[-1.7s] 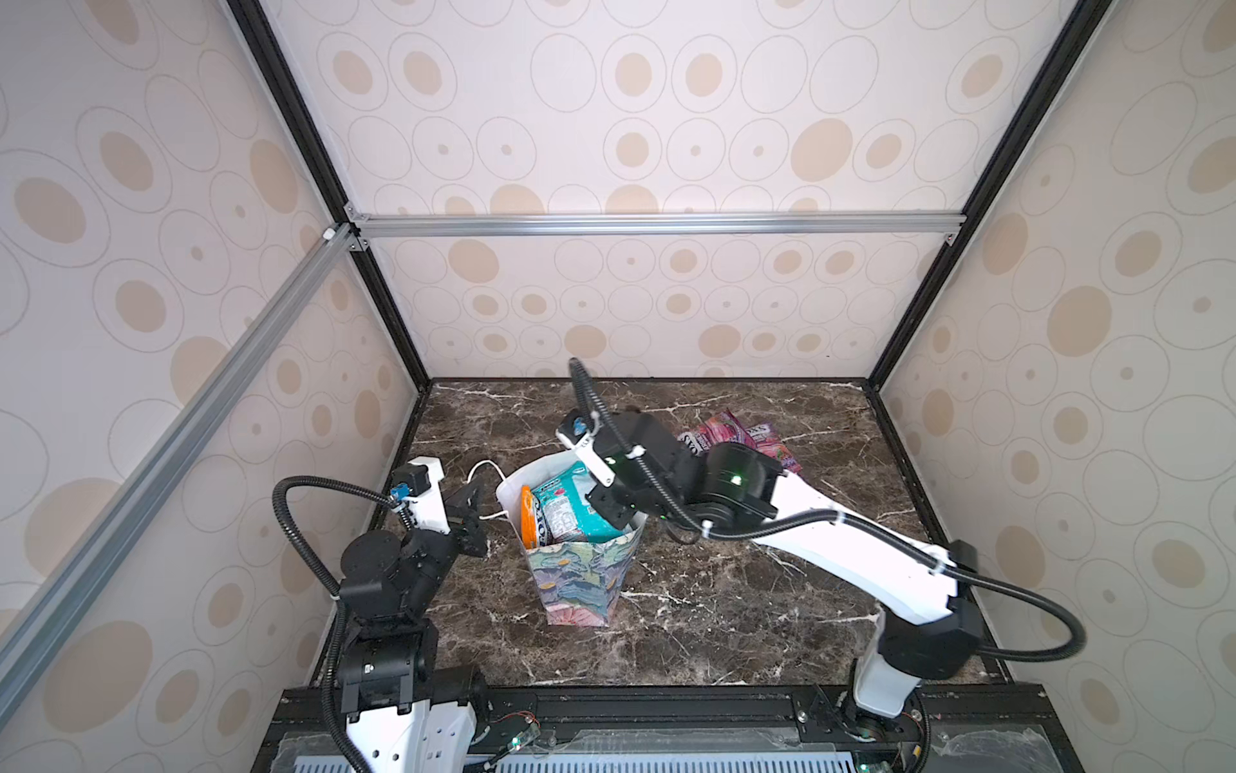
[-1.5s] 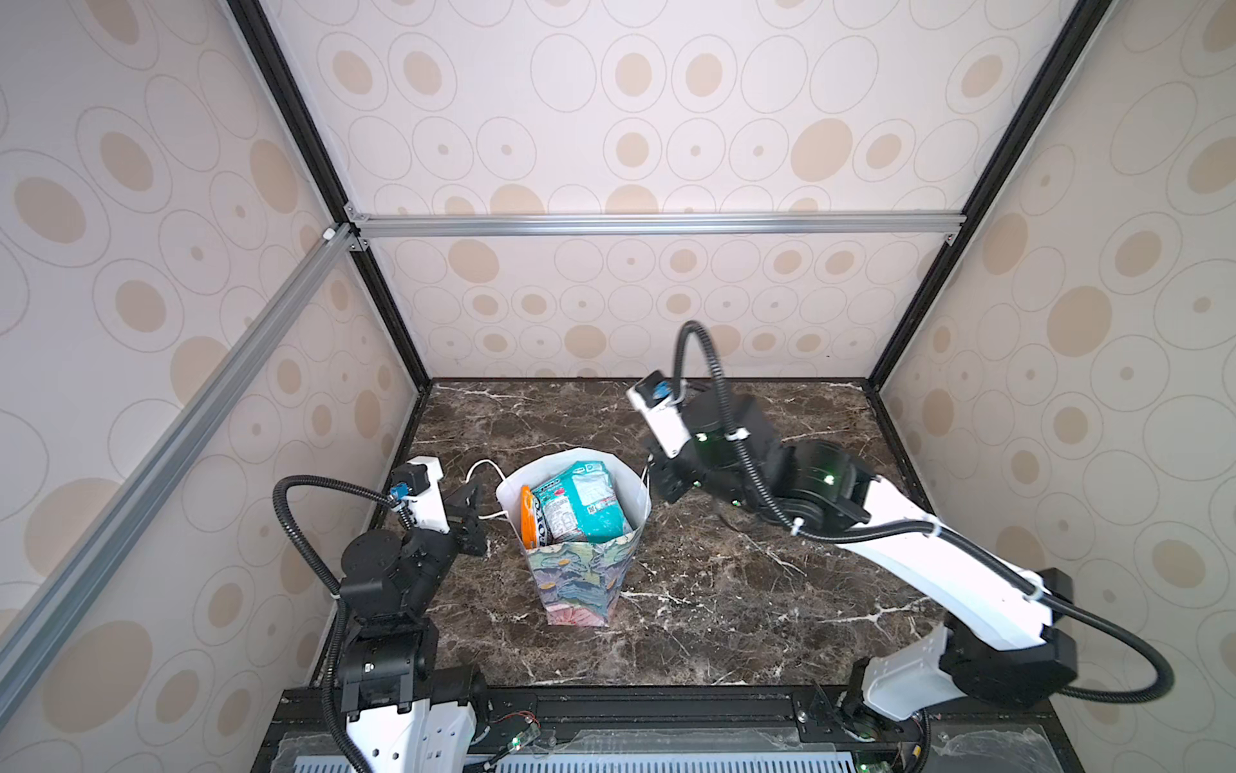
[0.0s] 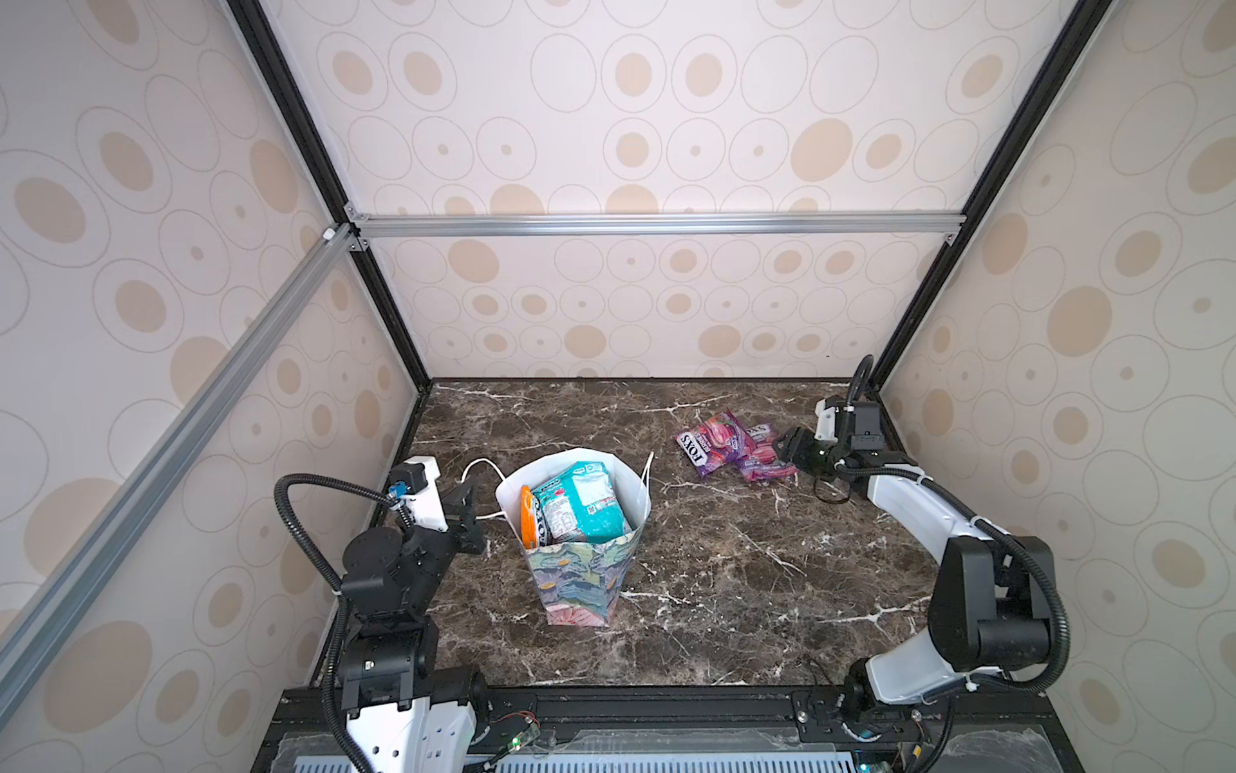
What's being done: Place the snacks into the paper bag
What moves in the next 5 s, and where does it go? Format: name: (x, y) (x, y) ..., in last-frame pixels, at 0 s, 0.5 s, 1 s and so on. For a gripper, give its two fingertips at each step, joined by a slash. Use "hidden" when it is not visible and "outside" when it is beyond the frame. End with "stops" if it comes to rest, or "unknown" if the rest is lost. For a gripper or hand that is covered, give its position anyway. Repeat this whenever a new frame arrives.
purple Fox's candy packet: (763, 454) (763, 454) (763, 454) (763, 454) (763, 454) (763, 454) (762, 451) (768, 445) (788, 444) (799, 444) (787, 429)
right gripper: (782, 437)/(780, 456) (793, 443)/(789, 463) (803, 448)/(798, 470) (794, 450)/(788, 472) (790, 450)/(786, 470) (790, 454)/(788, 466) (790, 454)/(790, 460) (795, 446)/(795, 452) (803, 433)/(803, 439) (808, 422)/(808, 427) (801, 407)/(801, 413)

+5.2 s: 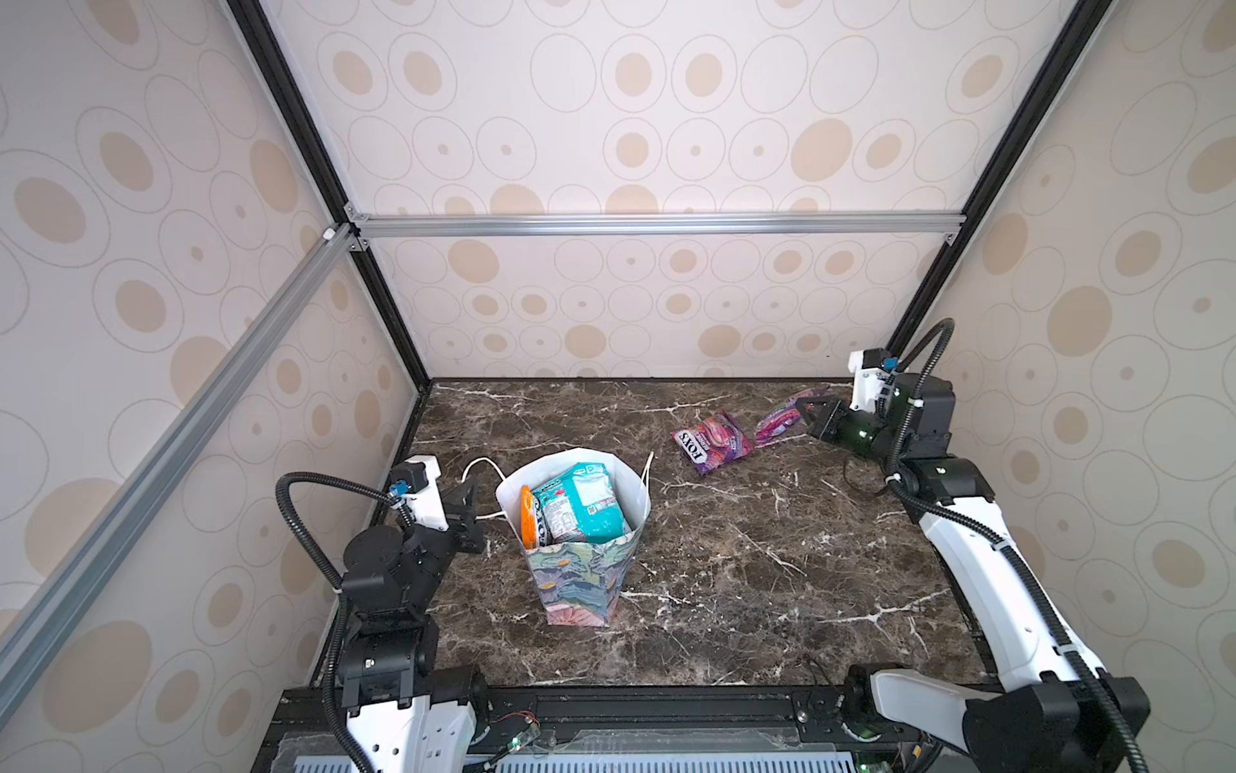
purple Fox's candy packet: (778, 421) (769, 386) (720, 363) (672, 352) (612, 389) (566, 433) (549, 482) (544, 515) (548, 507) (568, 510) (583, 512)
right gripper: (796, 400)/(796, 406) (774, 369)/(774, 375) (717, 342)/(717, 348) (670, 330)/(670, 336) (611, 369)/(612, 375) (565, 411)/(567, 416) (549, 458)/(552, 464) (541, 489)/(546, 495) (542, 475)/(554, 485) (557, 473)/(575, 483) (572, 469)/(593, 479)

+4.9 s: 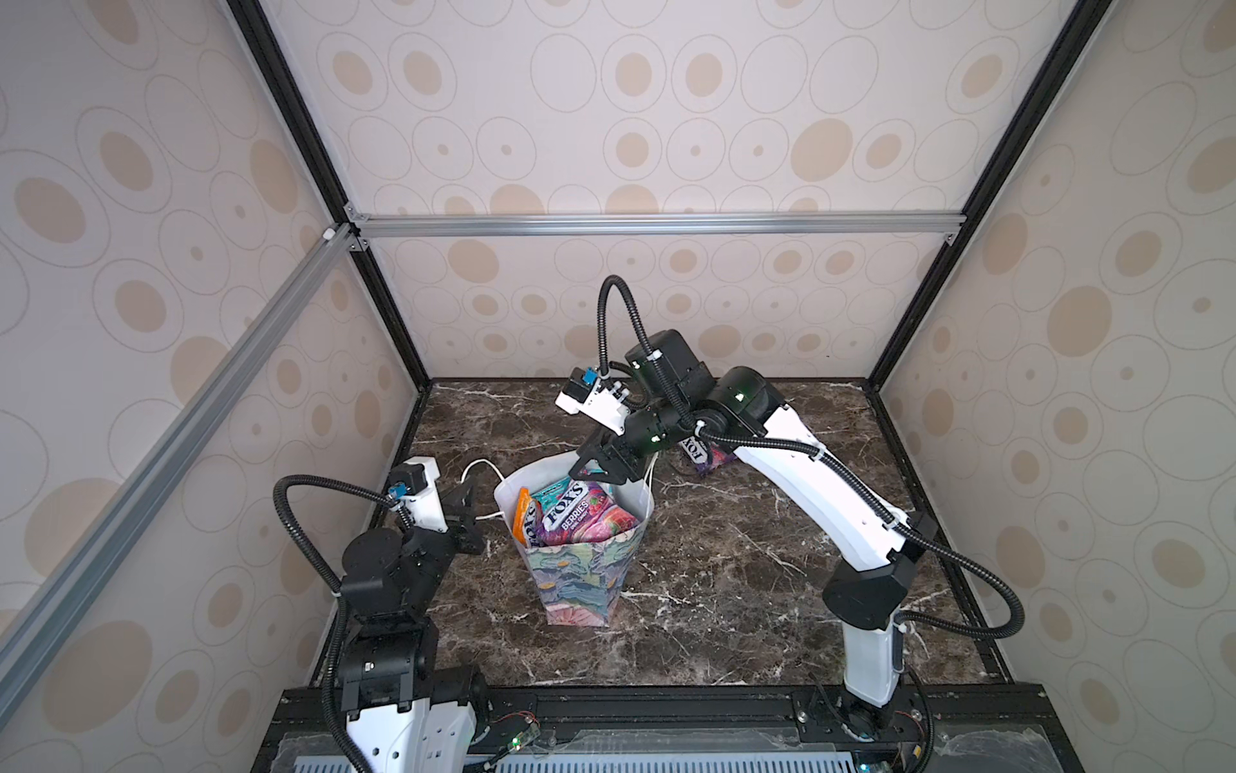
right gripper: (570, 472)/(591, 481) (579, 458)/(601, 470) (637, 419)/(651, 435) (677, 429)/(687, 447) (716, 439)/(724, 459) (741, 438)/(745, 460) (745, 422)/(744, 445) (740, 422)/(738, 445) (735, 426)/(735, 448) (736, 431)/(736, 448) (738, 439)/(738, 448)

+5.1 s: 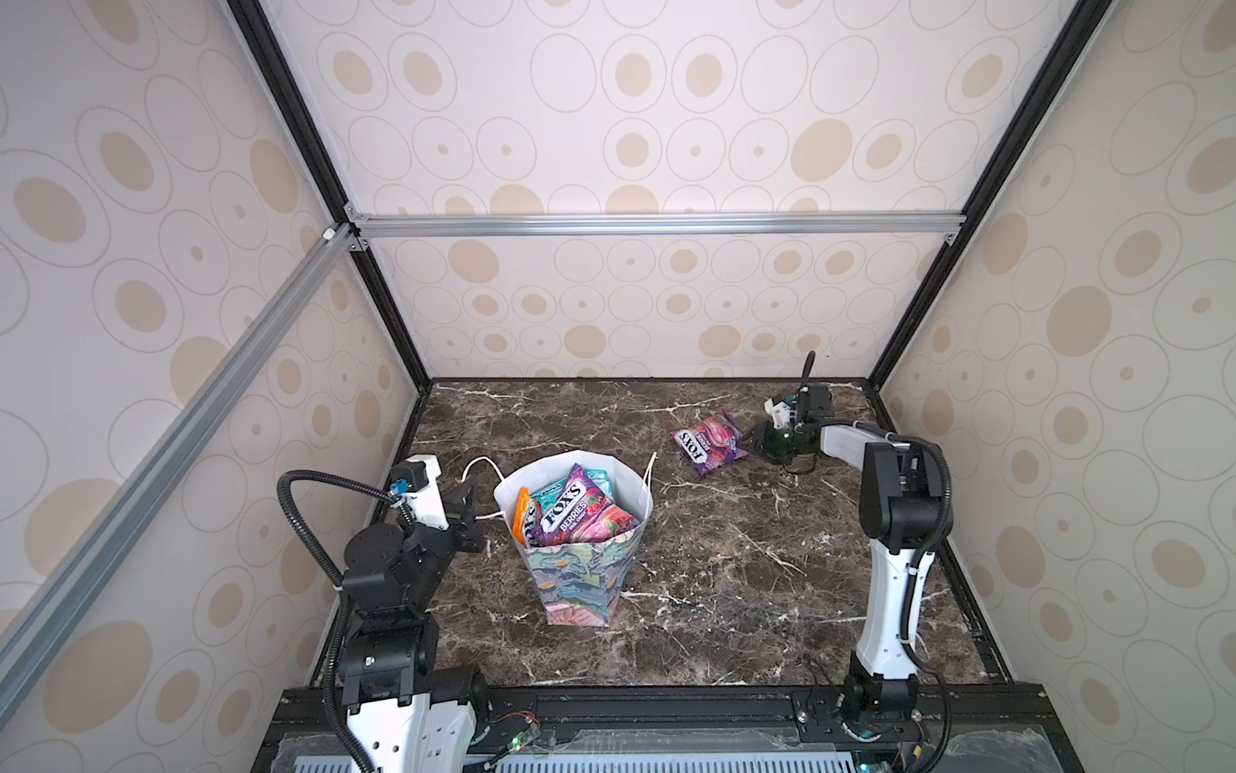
purple Fox's candy packet: (713, 443) (707, 443) (724, 435) (736, 425) (727, 404) (718, 383) (697, 380) (664, 388) (620, 407) (575, 425) (562, 452)
right gripper: (738, 441)/(738, 448) (736, 444)/(738, 450) (745, 433)/(746, 438) (752, 418)/(752, 423) (744, 390)/(744, 396) (737, 363)/(737, 369) (714, 354)/(714, 360) (677, 359)/(678, 365) (627, 378)/(628, 383) (577, 396)/(579, 402) (558, 427)/(560, 433)

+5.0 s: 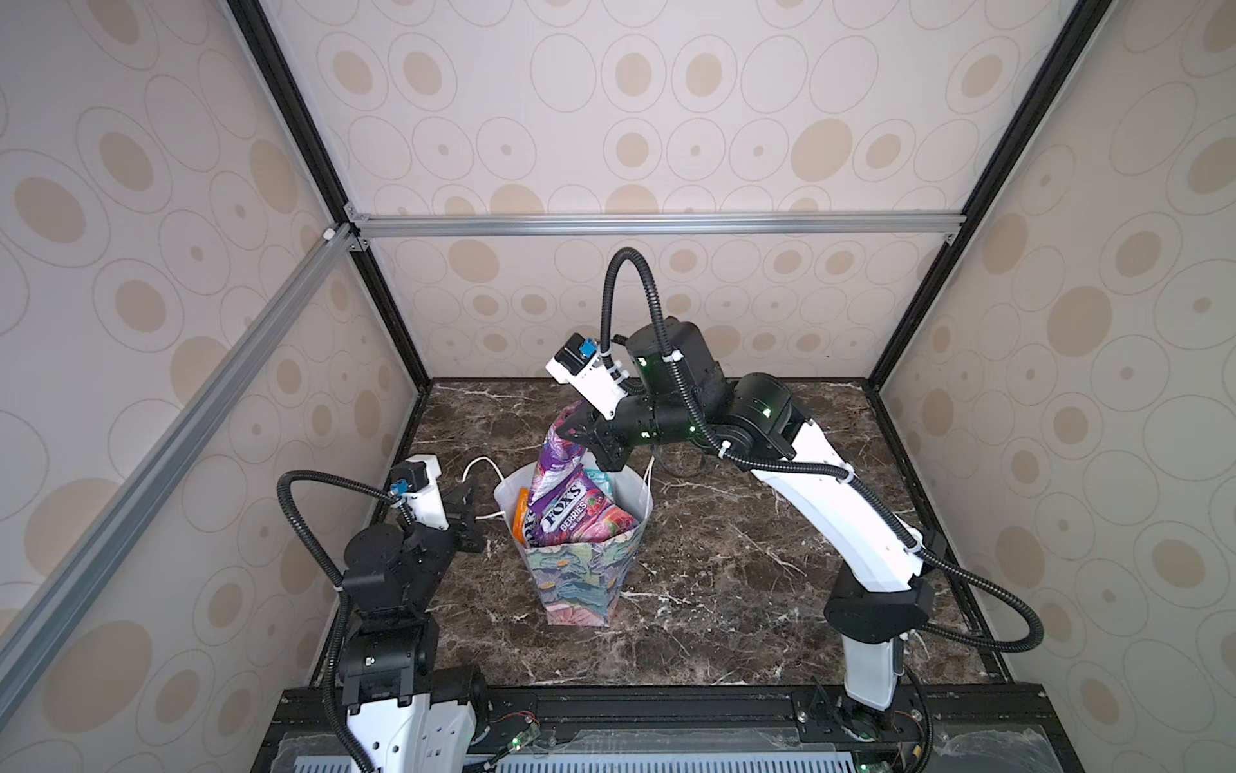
purple Fox's candy packet: (562, 452) (558, 466) (561, 484) (564, 496) (565, 502) (562, 510) (560, 513) (564, 511) (569, 507) (572, 506) (575, 494)
left gripper: (479, 516)/(475, 520) (479, 516)/(475, 520) (479, 516)/(475, 520) (479, 516)/(475, 520) (479, 516)/(475, 520) (479, 516)/(475, 520) (479, 516)/(475, 520) (477, 510)/(473, 514) (480, 502)/(476, 506) (485, 500)/(481, 504) (492, 470)/(489, 474)
right gripper: (558, 427)/(560, 433) (548, 441)/(550, 446) (546, 466)/(555, 478) (552, 470)/(566, 486) (552, 472)/(564, 485) (539, 503)/(550, 512) (554, 515)/(564, 522) (576, 508)/(587, 516) (629, 492)/(640, 514) (644, 489)/(652, 506) (645, 470)/(649, 477)

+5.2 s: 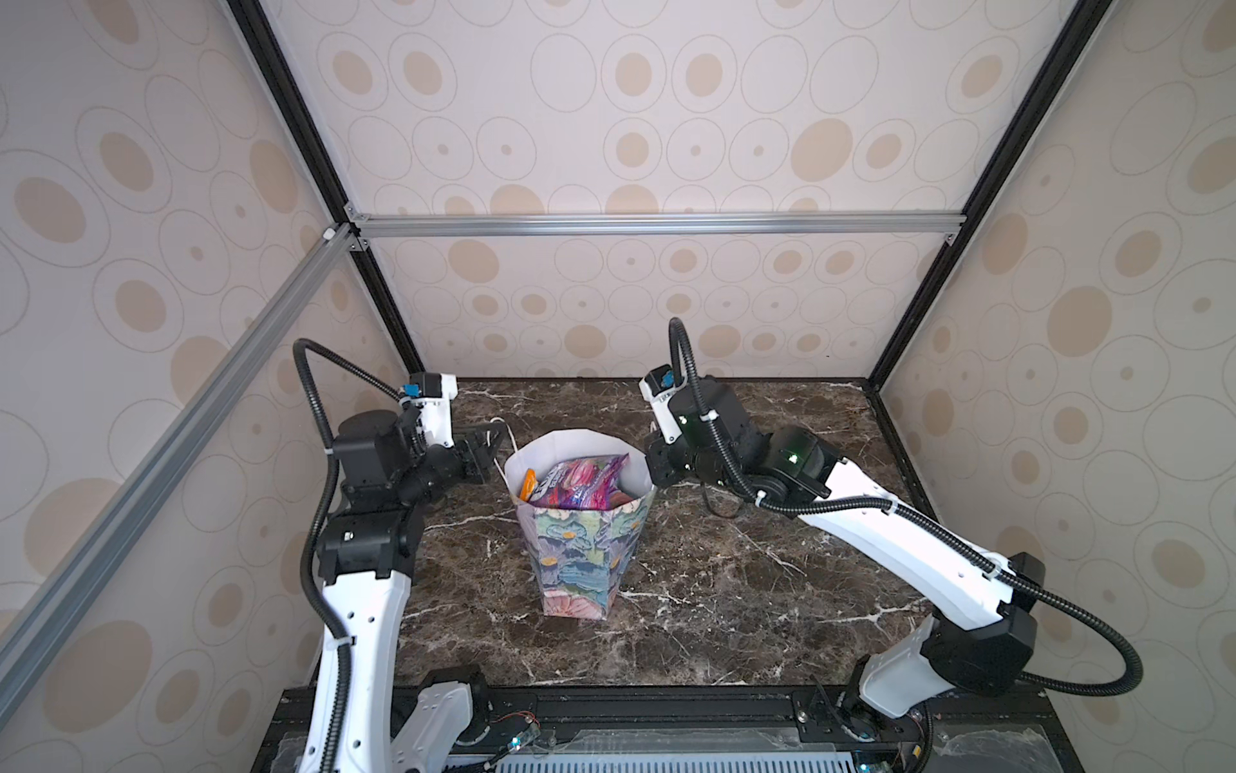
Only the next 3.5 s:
colorful paper bag: (577, 520) (645, 473) (663, 469) stops
purple Fox's candy packet: (583, 497) (649, 448) (667, 450) stops
purple Fox's candy packet: (577, 485) (643, 437) (662, 440) stops
orange snack packet: (531, 487) (595, 448) (618, 444) stops
left gripper: (496, 450)/(492, 454) (601, 404)/(597, 410) (612, 397)/(604, 414) (599, 402)/(579, 430) (536, 460)/(506, 474) (491, 505)/(453, 508) (513, 496)/(477, 497) (521, 492)/(487, 492)
right gripper: (651, 456)/(655, 462) (678, 408)/(682, 414) (704, 413)/(712, 429) (728, 424)/(738, 455) (779, 459)/(783, 490) (815, 488)/(817, 515) (787, 491)/(809, 499) (786, 485)/(815, 487)

